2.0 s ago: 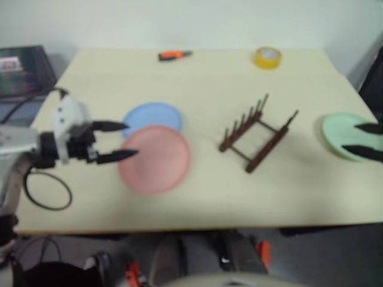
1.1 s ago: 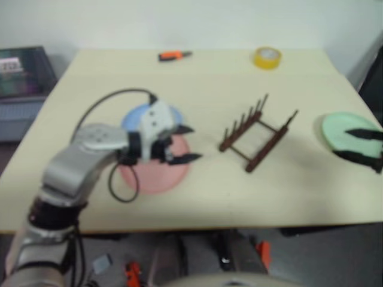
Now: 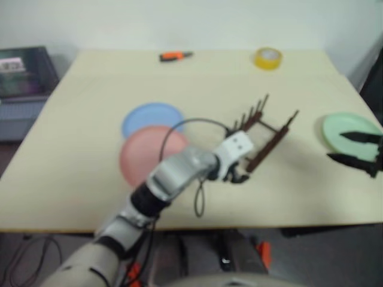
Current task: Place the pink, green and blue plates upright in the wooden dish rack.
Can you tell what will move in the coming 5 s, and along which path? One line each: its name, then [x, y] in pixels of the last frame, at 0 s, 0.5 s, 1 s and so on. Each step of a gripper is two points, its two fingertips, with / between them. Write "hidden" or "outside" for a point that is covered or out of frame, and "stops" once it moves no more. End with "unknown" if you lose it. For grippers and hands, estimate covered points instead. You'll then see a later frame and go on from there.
dark wooden dish rack: [256, 137] [256, 137] [258, 136] [263, 140] [268, 144] [270, 142] [268, 137] [271, 136] [270, 135] [267, 135] [266, 135]
left gripper: [241, 152]/[250, 177] [242, 154]/[253, 177] [246, 158]/[257, 175] [241, 159]/[249, 172] [236, 160]/[240, 170] [235, 156]/[238, 165] [235, 151]/[237, 159] [239, 149]/[241, 158] [238, 149]/[240, 158] [235, 150]/[237, 158] [229, 139]/[233, 156]
right gripper: [339, 134]/[326, 155] [337, 134]/[324, 155] [336, 134]/[323, 155] [335, 133]/[322, 154] [333, 133]/[320, 153] [334, 134]/[320, 154] [334, 133]/[319, 154] [334, 133]/[319, 153] [333, 134]/[318, 153] [330, 135]/[315, 154] [329, 136]/[314, 155]

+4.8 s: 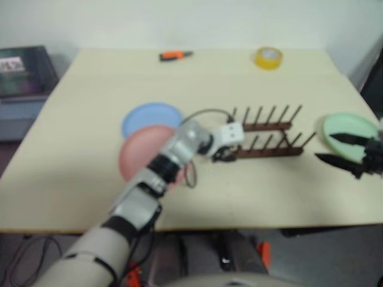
dark wooden dish rack: [266, 135] [266, 135] [266, 135] [266, 135] [266, 135] [262, 130] [257, 123] [256, 117] stops
left gripper: [233, 145]/[237, 159] [223, 129]/[227, 152] [221, 152]/[224, 157] [234, 158]/[236, 162] [246, 164]/[248, 168] [241, 155]/[243, 158] [236, 144]/[239, 147] [233, 136]/[236, 139] [234, 135]/[236, 138] [226, 121]/[228, 125] [158, 105]/[174, 122]
right gripper: [329, 135]/[314, 154] [329, 138]/[314, 157] [321, 155]/[317, 160] [307, 157]/[304, 160] [292, 158]/[290, 160] [283, 149]/[281, 150] [275, 141]/[273, 143] [269, 136]/[267, 138] [265, 133]/[263, 135] [258, 143]/[256, 145] [251, 119]/[244, 139]

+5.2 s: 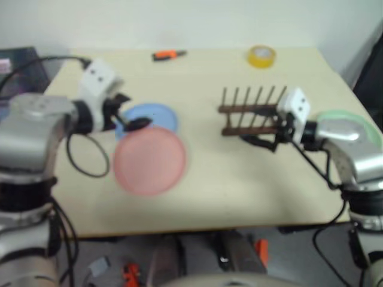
pink plate: [154, 159] [154, 159] [154, 159] [153, 158] [154, 150] [157, 130] [177, 94] [190, 87] [193, 87] stops
left gripper: [131, 99]/[153, 121] [129, 117]/[144, 130] [128, 135]/[136, 140] [126, 148]/[129, 146] [125, 136]/[128, 134] [126, 114]/[129, 111] [144, 81]/[147, 78] [156, 75]/[159, 73] [157, 76]/[162, 74] [157, 76]/[164, 76] [157, 75]/[165, 77]
right gripper: [248, 110]/[239, 137] [243, 112]/[234, 139] [239, 113]/[230, 141] [235, 115]/[226, 143] [234, 118]/[226, 147] [231, 120]/[223, 149] [195, 110]/[190, 146] [189, 111]/[185, 144] [190, 115]/[188, 138] [190, 118]/[189, 131] [190, 121]/[190, 124]

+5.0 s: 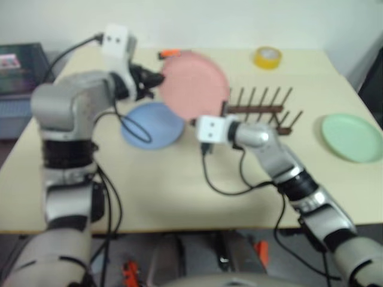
pink plate: [194, 87] [234, 63] [283, 32] [310, 28] [307, 46] [307, 62] [306, 74] [305, 82] [301, 97] [299, 96] [298, 95]
left gripper: [157, 75]/[165, 77] [153, 75]/[170, 89] [154, 79]/[172, 102] [161, 84]/[178, 111] [163, 86]/[179, 113] [166, 90]/[182, 116] [166, 90]/[182, 117] [166, 91]/[181, 118] [167, 93]/[182, 119] [167, 93]/[182, 120] [173, 98]/[185, 125]
right gripper: [190, 121]/[190, 124] [231, 81]/[232, 85] [281, 32]/[283, 36] [315, 17]/[318, 22] [316, 35]/[319, 39] [320, 53]/[322, 56] [319, 62]/[321, 66] [319, 69]/[322, 73] [320, 74]/[321, 79] [330, 90]/[322, 94] [347, 124]/[332, 137]

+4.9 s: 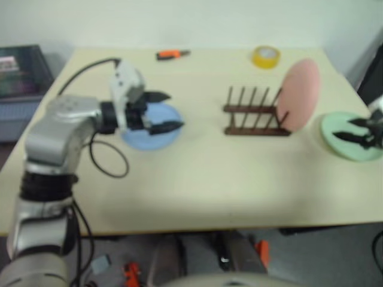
green plate: [352, 136] [351, 136] [350, 135] [349, 136] [350, 121] [353, 72] [338, 27] [285, 18] [276, 43] [274, 60] [275, 68]
left gripper: [172, 97]/[184, 124] [177, 101]/[189, 128] [182, 105]/[194, 132] [182, 105]/[193, 133] [184, 105]/[195, 132] [187, 105]/[198, 132] [186, 105]/[197, 132] [184, 105]/[196, 132] stops
right gripper: [348, 121]/[332, 134] [343, 135]/[329, 147] [339, 148]/[326, 160] [336, 150]/[329, 156] [339, 134]/[336, 135] [346, 84]/[342, 85] [337, 31]/[333, 32] [291, 14]/[287, 14] [281, 44]/[277, 43] [280, 59]/[276, 58] [282, 67]/[278, 67]

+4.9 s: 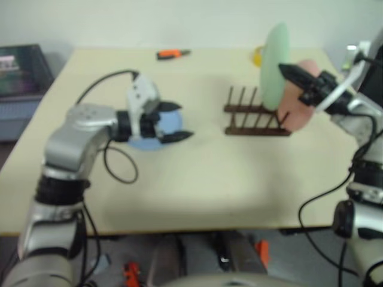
green plate: [275, 67] [275, 74] [274, 80] [273, 86] [272, 91] [272, 91] [272, 91] [271, 91] [274, 90] stops
left gripper: [182, 107]/[194, 133] [182, 107]/[194, 133] [181, 107]/[193, 133] [180, 106]/[192, 133] [179, 106]/[191, 133] [178, 105]/[191, 132] [176, 104]/[190, 131] [138, 94]/[156, 116] [117, 102]/[139, 114] [121, 117]/[141, 123] [128, 124]/[139, 125]
right gripper: [281, 66]/[278, 65] [282, 74]/[279, 73] [282, 79]/[278, 79] [282, 85]/[278, 84] [284, 88]/[276, 90] [292, 85]/[280, 93] [300, 82]/[283, 96] [281, 81]/[266, 107] [235, 92]/[224, 124] [217, 102]/[208, 134] [220, 104]/[211, 135]

